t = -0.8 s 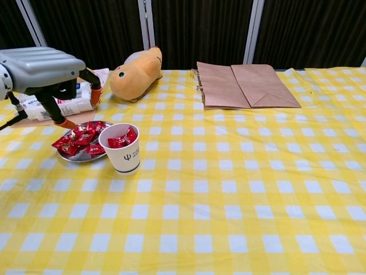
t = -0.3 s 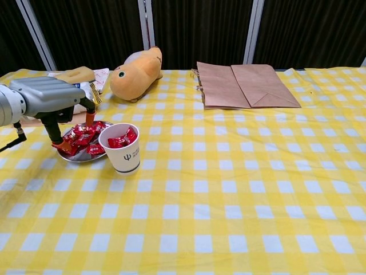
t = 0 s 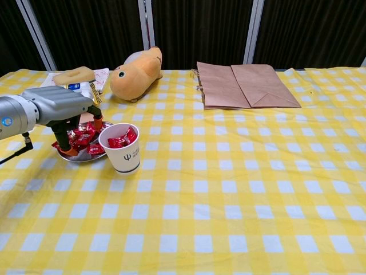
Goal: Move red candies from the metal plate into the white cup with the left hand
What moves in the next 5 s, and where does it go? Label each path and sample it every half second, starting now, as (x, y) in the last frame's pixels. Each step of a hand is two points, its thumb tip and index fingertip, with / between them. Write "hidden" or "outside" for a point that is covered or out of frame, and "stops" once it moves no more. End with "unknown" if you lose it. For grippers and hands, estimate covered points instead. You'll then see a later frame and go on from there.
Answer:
red wrapped candy: (95, 149) (95, 149) (95, 149) (96, 149) (96, 148) (94, 146) (95, 147) (96, 134) (98, 108) (124, 117) (126, 136)
red wrapped candy: hidden hidden hidden hidden hidden (100, 138) (97, 135) (98, 125) (98, 99) (127, 107) (126, 124)
left robot hand: (77, 154)/(98, 131) (88, 155)/(108, 129) (94, 156)/(114, 132) (94, 156)/(112, 135) (96, 154)/(108, 137) (91, 150)/(102, 137) (87, 149)/(97, 137) (90, 139)/(96, 129) (92, 111)/(95, 104) (118, 120)/(123, 112) (117, 138)/(122, 129)

